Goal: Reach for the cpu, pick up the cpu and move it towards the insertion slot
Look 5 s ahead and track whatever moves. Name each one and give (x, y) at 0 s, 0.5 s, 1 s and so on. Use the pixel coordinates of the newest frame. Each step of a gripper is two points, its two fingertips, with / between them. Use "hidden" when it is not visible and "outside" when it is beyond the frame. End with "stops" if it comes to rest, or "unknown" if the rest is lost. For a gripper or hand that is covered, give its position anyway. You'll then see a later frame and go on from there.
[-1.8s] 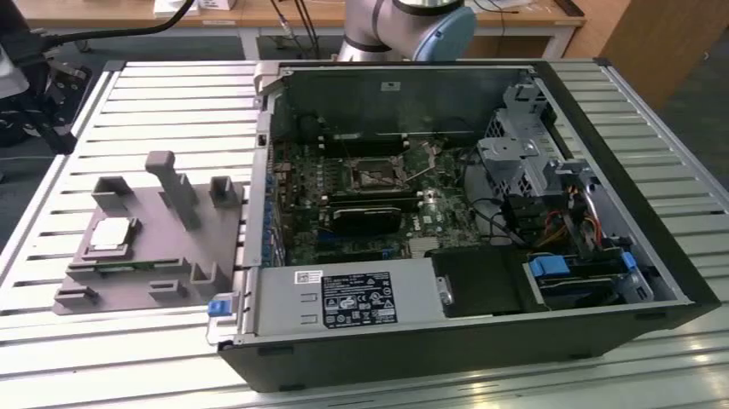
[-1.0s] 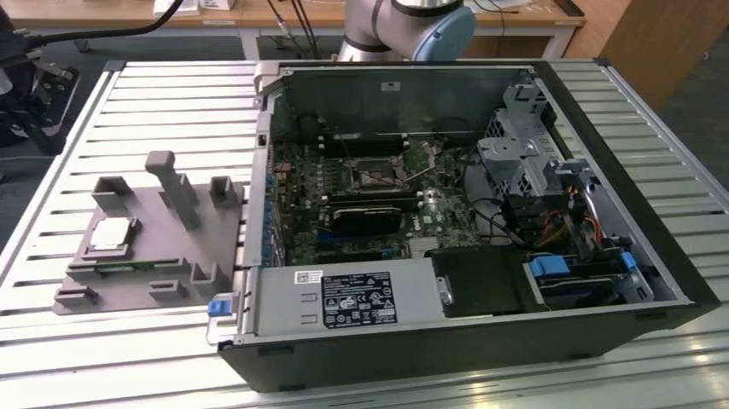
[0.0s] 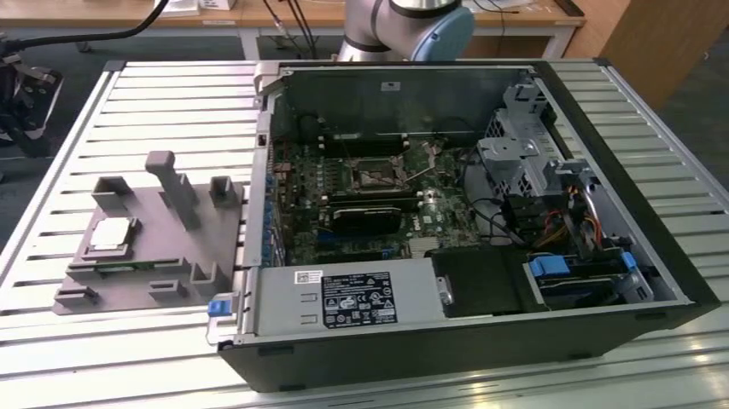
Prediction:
gripper: (43, 152)/(42, 152) (44, 154)/(42, 154) (57, 159)/(37, 160) (69, 164)/(33, 166) (81, 167)/(27, 170) (88, 171)/(27, 174) (92, 176)/(32, 179) (96, 181)/(37, 185) (100, 186)/(41, 189) (102, 189)/(45, 193) (107, 195)/(50, 199)

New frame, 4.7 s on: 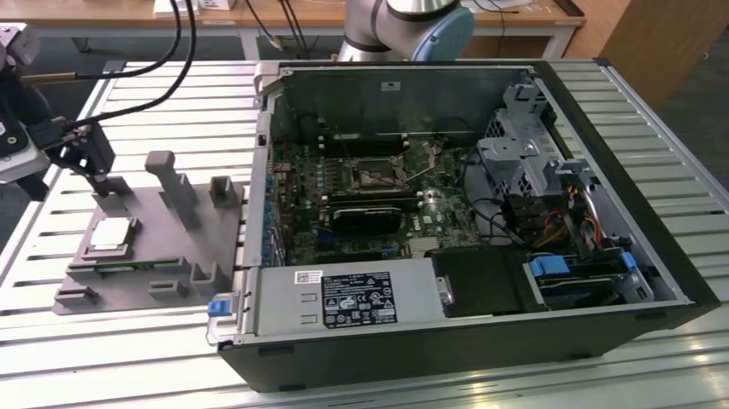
gripper: (104, 191)/(46, 195) (108, 197)/(52, 200) (111, 201)/(56, 204) (114, 204)/(59, 207) (116, 206)/(61, 210) (117, 208)/(64, 212) (120, 212)/(67, 215) (122, 215)/(70, 219) (124, 218)/(72, 222) (127, 221)/(75, 225) (129, 224)/(78, 227)

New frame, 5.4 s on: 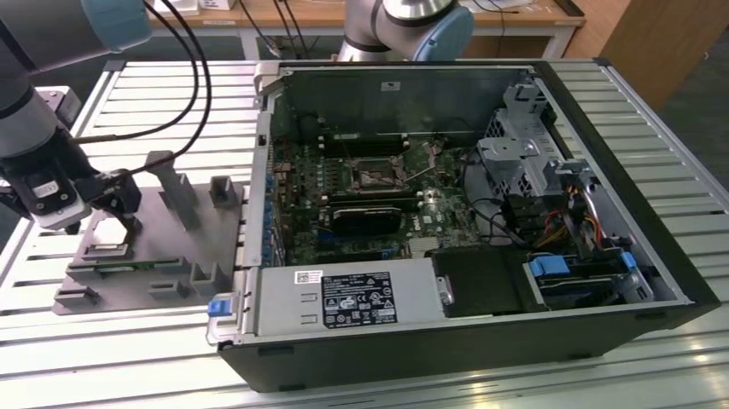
silver square CPU: (111, 233) (111, 233) (111, 233) (111, 233) (111, 233) (111, 233) (109, 232) (104, 226) (98, 220) (91, 213) (81, 203)
gripper: (130, 226)/(80, 229) (132, 228)/(82, 231) (132, 229)/(85, 233) (131, 231)/(88, 234) (132, 232)/(89, 235) (133, 233)/(90, 236) (129, 233)/(95, 236) (127, 231)/(93, 233) (122, 225)/(87, 227) (114, 216)/(78, 218) (106, 206)/(69, 208)

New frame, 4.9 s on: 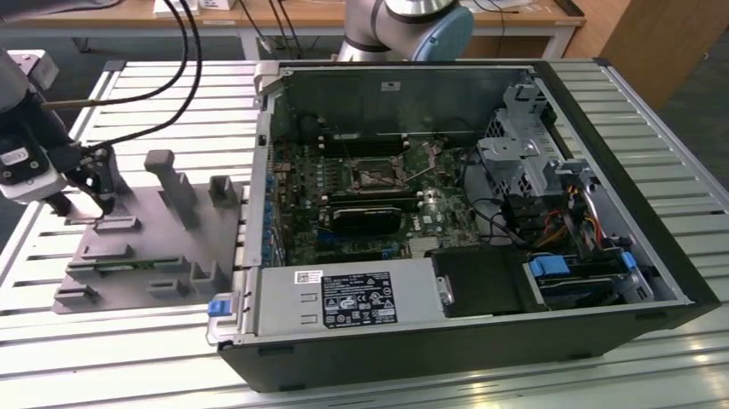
silver square CPU: (83, 206) (73, 194) (62, 183) (49, 170) (38, 158) (26, 143) (15, 129) (8, 118) (17, 117) (25, 117) (35, 117)
gripper: (108, 208)/(71, 210) (99, 197)/(60, 199) (90, 185)/(49, 188) (80, 173)/(37, 175) (68, 159)/(24, 161) (56, 144)/(10, 146) (44, 129)/outside (37, 119)/outside (48, 119)/outside (60, 118)/(10, 120) (66, 118)/(17, 120)

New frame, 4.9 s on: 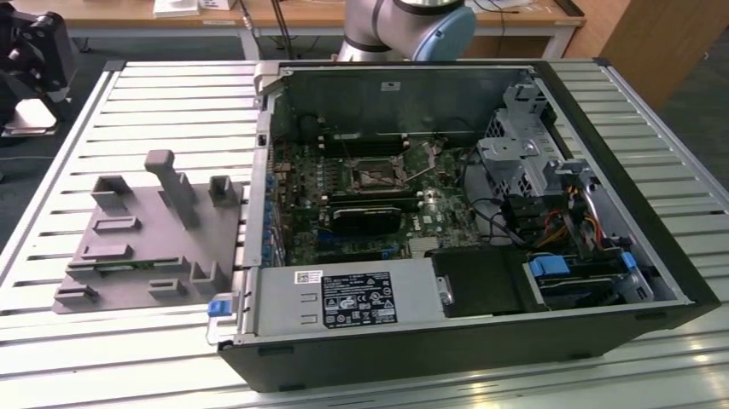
silver square CPU: (32, 117) (48, 116) (63, 115) (79, 114) (94, 113) (106, 113) (120, 112) (134, 112) (149, 112) (168, 111) (188, 110)
gripper: (65, 118)/(15, 120) (75, 118)/(26, 120) (94, 118)/(46, 119) (111, 117)/(63, 119) (125, 117)/(78, 118) (137, 116)/(90, 118) (148, 116)/(101, 118) (161, 116)/(114, 117) (176, 115)/(130, 117) (192, 115)/(147, 116) (210, 114)/(165, 116)

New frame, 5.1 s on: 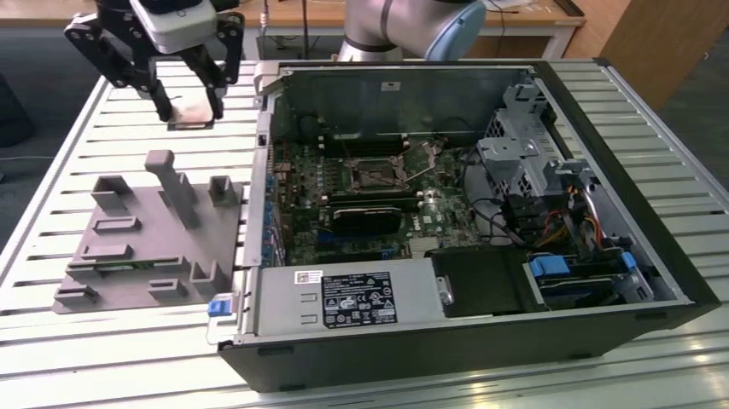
silver square CPU: (191, 110) (209, 109) (227, 108) (245, 107) (263, 105) (277, 103) (292, 100) (307, 98) (318, 96) (328, 95) (336, 94)
gripper: (215, 114)/(170, 116) (236, 114)/(191, 115) (255, 112)/(212, 114) (272, 110)/(229, 112) (287, 108)/(245, 110) (301, 106)/(259, 107) (315, 104)/(274, 105) (329, 102)/(288, 103) (339, 100)/(299, 101) (349, 99)/(309, 100) (359, 98)/(320, 99)

